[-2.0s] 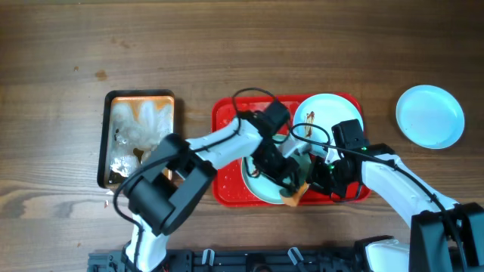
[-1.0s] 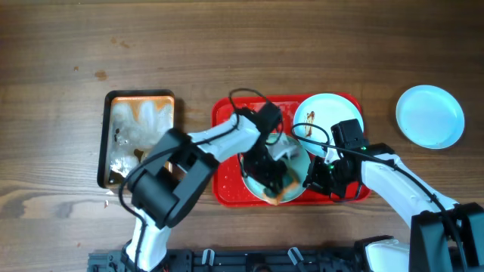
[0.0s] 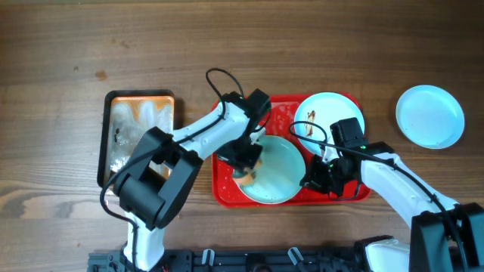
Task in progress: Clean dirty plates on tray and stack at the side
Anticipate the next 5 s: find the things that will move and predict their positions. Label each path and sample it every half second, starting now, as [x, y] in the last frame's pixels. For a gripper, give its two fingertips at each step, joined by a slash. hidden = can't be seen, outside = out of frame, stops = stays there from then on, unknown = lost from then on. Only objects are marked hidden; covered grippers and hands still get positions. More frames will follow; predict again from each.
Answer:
orange and green sponge: [247, 172] [265, 175] [260, 162] [246, 151] [214, 131] [177, 127] [192, 124] [206, 122] [259, 159] [278, 175] [260, 158]
robot's left gripper: [241, 172]/[241, 172] [276, 181]/[276, 181] [246, 160]/[246, 160] [248, 157]/[248, 157] [221, 128]/[221, 128] [148, 140]/[148, 140] [146, 130]/[146, 130] [204, 123]/[204, 123] [284, 182]/[284, 182] [282, 180]/[282, 180] [252, 153]/[252, 153]

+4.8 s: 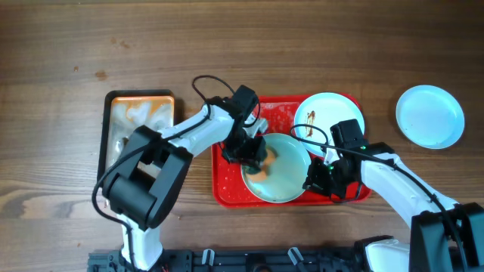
orange and green sponge: [259, 165] [260, 146] hidden [175, 125] [159, 129] [150, 141] stops
light blue plate: [276, 168] [278, 159] [274, 166] [269, 165] [273, 141] [294, 142] [296, 134] [281, 102] [272, 97] [291, 104] [416, 128]
robot's left gripper: [255, 168]/[255, 168] [256, 144]/[256, 144] [203, 124]/[203, 124] [183, 119]/[183, 119] [154, 117]/[154, 117] [145, 136]/[145, 136] [148, 140]/[148, 140] [147, 137]/[147, 137] stops
robot's right gripper: [305, 188]/[305, 188] [304, 185]/[304, 185] [302, 181]/[306, 183] [302, 176]/[303, 177] [302, 170]/[302, 170] [335, 138]/[335, 138] [352, 105]/[352, 105] [289, 91]/[289, 91] [261, 68]/[261, 68] [339, 91]/[339, 91] [464, 162]/[464, 162]

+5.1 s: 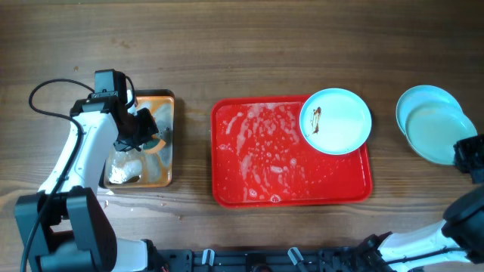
orange and green sponge: [153, 144] [153, 144] [153, 143] [152, 141] [151, 140] [152, 143] [152, 146] [174, 137] [212, 119] [299, 153] [266, 144]
light blue plate: [441, 133] [419, 114] [426, 121] stops
light blue plate: [336, 121] [336, 121] [336, 121] [336, 121] [332, 123] [314, 131] [296, 139] [289, 143] [289, 143] [289, 143] [285, 145]
robot's left gripper: [147, 136]/[147, 136] [147, 136]/[147, 136] [147, 137]/[147, 137] [146, 132]/[147, 132] [146, 132]/[147, 132] [146, 132]/[147, 132] [144, 136]/[144, 136] [142, 135]/[142, 135] [209, 120]/[210, 120] [296, 158]/[297, 158] [261, 145]/[261, 145]
robot's right gripper: [458, 164]/[458, 164] [436, 147]/[436, 148] [432, 94]/[453, 126] [353, 121]/[375, 142] [356, 138]/[360, 143] [351, 145]/[351, 145] [332, 152]/[332, 152] [318, 157]/[318, 157] stops

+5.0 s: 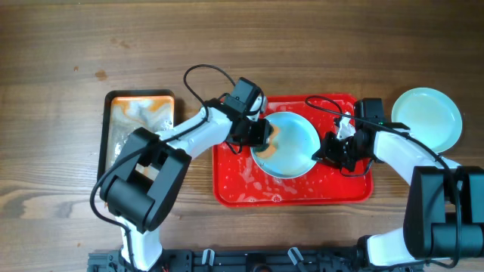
orange and green sponge: [266, 144] [296, 153] [262, 153] [261, 145] [268, 148] [271, 138] [230, 118] [174, 129] [164, 143] [154, 157] [166, 145]
light blue plate: [285, 145] [286, 144] [284, 149] [284, 146] [285, 146] [286, 144] [291, 139] [300, 127] [305, 109] [310, 92] [307, 70]
metal pan of soapy water: [138, 140] [138, 140] [138, 140] [138, 140] [138, 140] [138, 140] [138, 140] [138, 140] [138, 140] [138, 140] [148, 132]
robot's left gripper: [261, 145]/[261, 145] [294, 157]/[294, 157] [260, 158]/[260, 158] [264, 147]/[264, 147] [277, 155]/[277, 155] [253, 139]/[253, 139] [248, 103]/[248, 103] [157, 120]/[157, 120] [158, 123]/[158, 123] [149, 149]/[150, 148] [129, 149]/[163, 141]
robot's right gripper: [314, 159]/[315, 159] [314, 159]/[315, 159] [313, 159]/[313, 160] [314, 160]/[314, 160] [314, 161]/[314, 161] [313, 161]/[313, 161] [315, 161]/[315, 162] [333, 122]/[333, 122] [339, 134]/[339, 134] [347, 87]/[347, 87] [342, 57]/[343, 57]

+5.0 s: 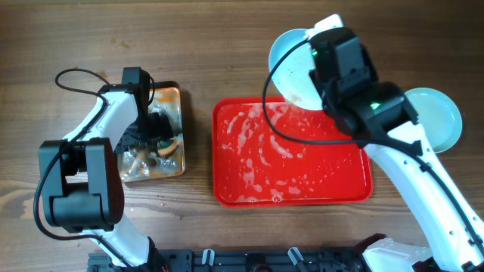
light blue plate: [307, 70] [306, 68] [306, 68] [326, 88] [432, 108] [429, 120] stops
robot's left gripper: [129, 149]/[163, 141] [129, 148]/[163, 140] [129, 149]/[163, 140] [129, 149]/[163, 140] [129, 149]/[163, 140] [129, 148]/[163, 140] [123, 137]/[160, 125] [120, 128]/[171, 141] [104, 172]/[156, 180] [105, 178]/[156, 186] [105, 178]/[156, 186]
robot's right gripper: [342, 57]/[343, 57] [330, 54]/[330, 54] [316, 47]/[316, 47] [355, 85]/[355, 85] [466, 150]/[467, 150] [432, 117]/[445, 142] [402, 69]/[429, 95] [347, 100]/[396, 73] [338, 135]/[382, 101] [345, 118]/[394, 79] [343, 125]/[390, 88]

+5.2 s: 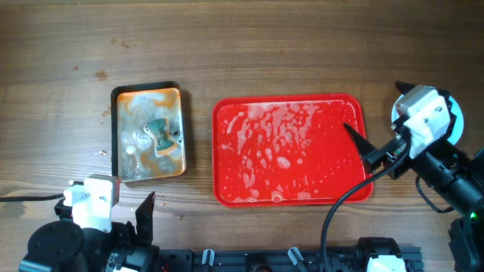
robot's left gripper: [105, 178]/[156, 186] [105, 178]/[156, 186] [104, 179]/[155, 186] [104, 179]/[155, 186] [104, 179]/[155, 186] [104, 179]/[155, 186] [104, 179]/[155, 186] [105, 156]/[157, 164] [138, 137]/[181, 148] [134, 134]/[177, 144] [131, 142]/[172, 148]
robot's right gripper: [346, 124]/[394, 85] [407, 122]/[482, 108] [367, 138]/[414, 132] [358, 135]/[396, 140] [347, 140]/[390, 136] stops

